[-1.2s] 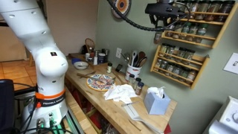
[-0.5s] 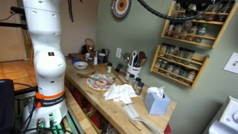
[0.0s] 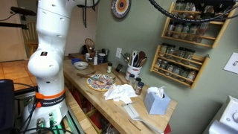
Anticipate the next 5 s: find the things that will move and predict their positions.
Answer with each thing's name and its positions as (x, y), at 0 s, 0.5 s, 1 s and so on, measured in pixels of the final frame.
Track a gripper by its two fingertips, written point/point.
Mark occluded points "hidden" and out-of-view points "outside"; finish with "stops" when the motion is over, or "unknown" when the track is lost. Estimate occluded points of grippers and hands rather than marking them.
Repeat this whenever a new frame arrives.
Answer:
spice jar with green lid: (203, 26) (211, 21) (212, 24) (213, 28) (213, 30) (212, 30) (210, 33) (210, 33) (210, 33) stops
gripper: (213, 18)/(203, 17) (219, 16)/(209, 15) (223, 19)/(213, 18) (221, 24)/(211, 23) (221, 25)/(212, 24) (220, 26)/(210, 25) (222, 27)/(206, 25) (219, 30)/(203, 27) (213, 33)/(207, 32) (209, 33)/(208, 33) (213, 28)/(212, 27)

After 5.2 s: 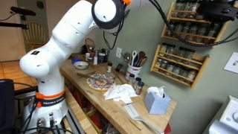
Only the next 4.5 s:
gripper: (213, 28)/(212, 27) (214, 28)/(213, 28) (211, 29)/(210, 29) (210, 30)/(209, 30) (211, 32)/(210, 31) (205, 29)/(204, 29) (191, 26)/(190, 25) (174, 26)/(170, 26) (165, 27)/(153, 27) (147, 34)/(135, 32)

